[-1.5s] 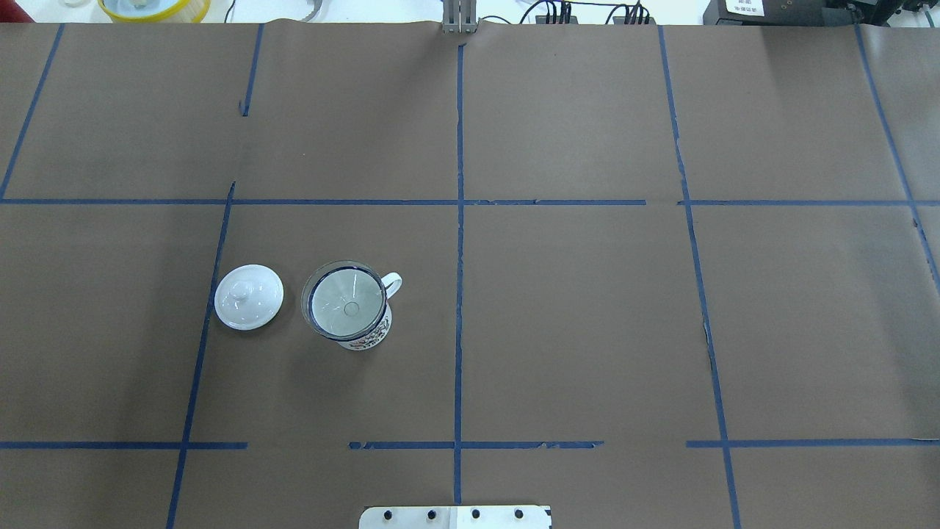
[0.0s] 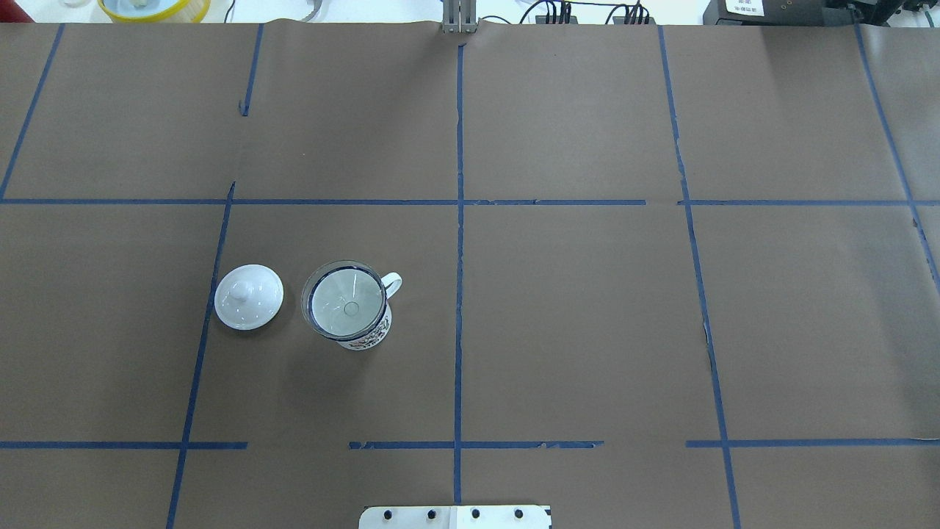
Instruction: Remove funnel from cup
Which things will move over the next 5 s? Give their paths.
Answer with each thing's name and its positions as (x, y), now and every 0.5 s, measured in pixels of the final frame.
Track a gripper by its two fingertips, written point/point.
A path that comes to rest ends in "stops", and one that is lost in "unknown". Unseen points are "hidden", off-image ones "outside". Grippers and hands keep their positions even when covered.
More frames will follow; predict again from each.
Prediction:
clear glass funnel: (345, 301) (345, 301) (345, 301) (345, 301) (345, 301) (345, 301) (345, 301) (343, 296) (316, 266) (315, 196) (335, 143)
robot's left gripper: outside outside/(5, 76) (161, 131)/(217, 135) (299, 211)/(361, 204) (343, 264)/(405, 256) (352, 292)/(411, 286) (375, 292)/(395, 290) (385, 288)/(387, 288) (363, 253)/(366, 253) (343, 160)/(345, 159) (355, 101)/(356, 99)

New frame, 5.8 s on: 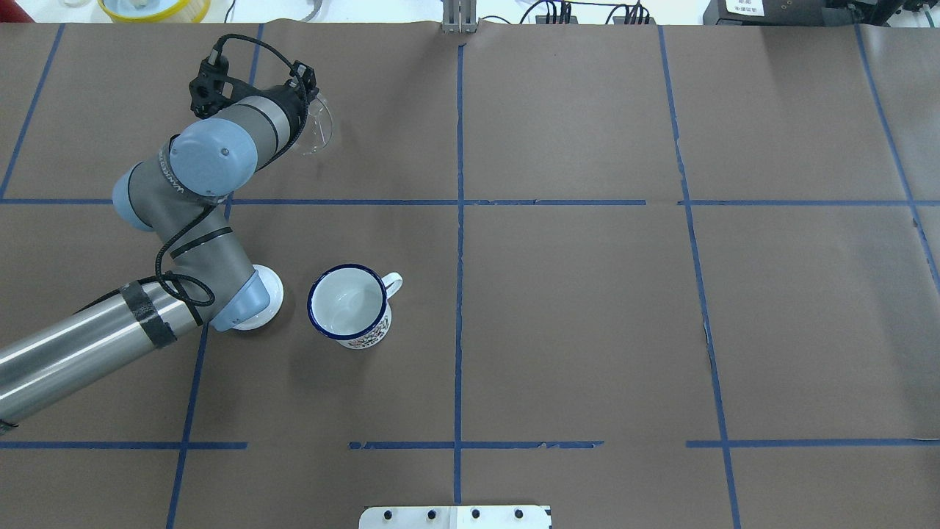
robot's left gripper: (312, 91)/(313, 89) (305, 96)/(306, 93) (299, 107)/(312, 79) (294, 126)/(333, 95) (234, 138)/(293, 128) (139, 187)/(204, 186) (180, 263)/(238, 259) (213, 281)/(269, 278) (217, 280)/(273, 277) stops

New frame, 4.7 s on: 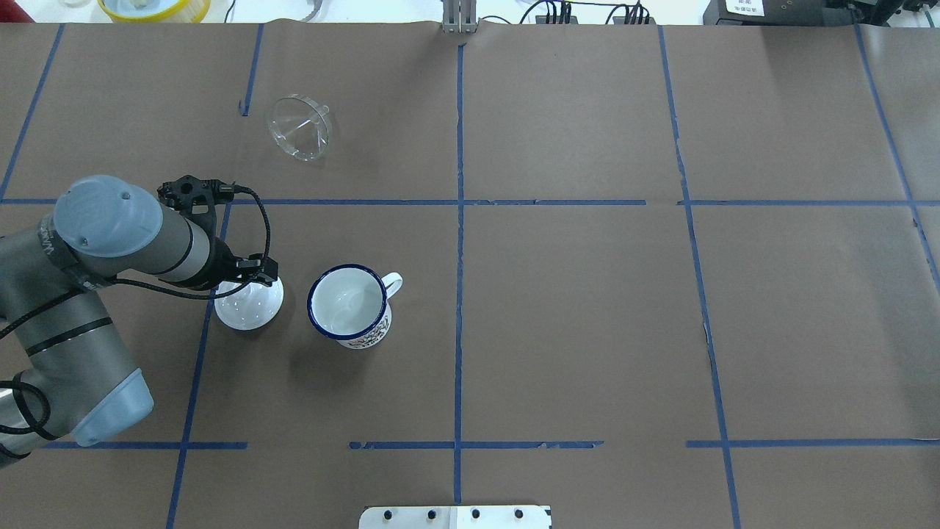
white lid with knob: (248, 297) (248, 297) (248, 297) (250, 297) (249, 292) (259, 280) (313, 275) (342, 281) (347, 290) (347, 298) (347, 301)
robot's left gripper: (220, 283)/(270, 280) (224, 286)/(268, 284) (224, 288)/(267, 286) (233, 289)/(258, 288) (234, 286)/(256, 285) (225, 263)/(251, 261) (290, 253)/(317, 247) (333, 273)/(358, 267) (330, 281)/(354, 275) (332, 290)/(356, 285) (331, 294)/(355, 288)

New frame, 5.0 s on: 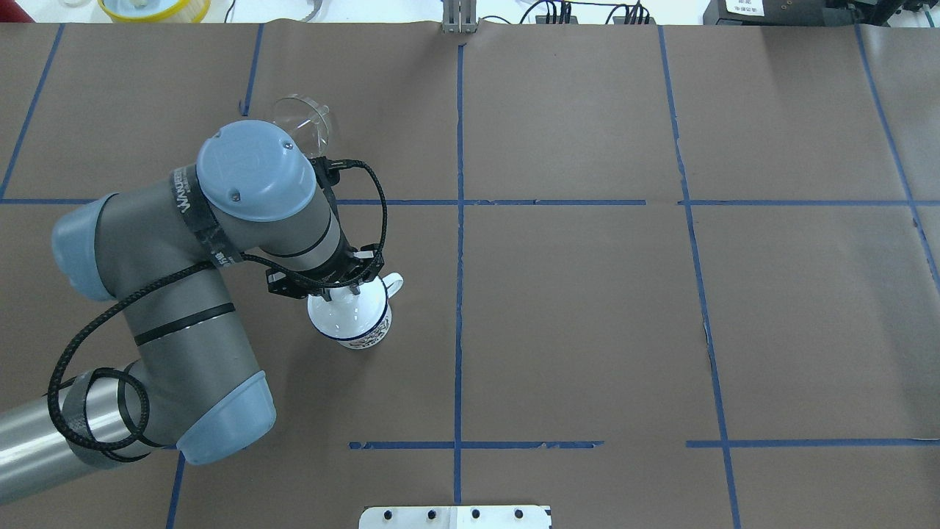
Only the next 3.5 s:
robot's left gripper: (331, 294)/(355, 288) (331, 294)/(355, 289) (314, 295)/(366, 283) (240, 238)/(308, 238) (19, 146)/(86, 163) outside outside outside

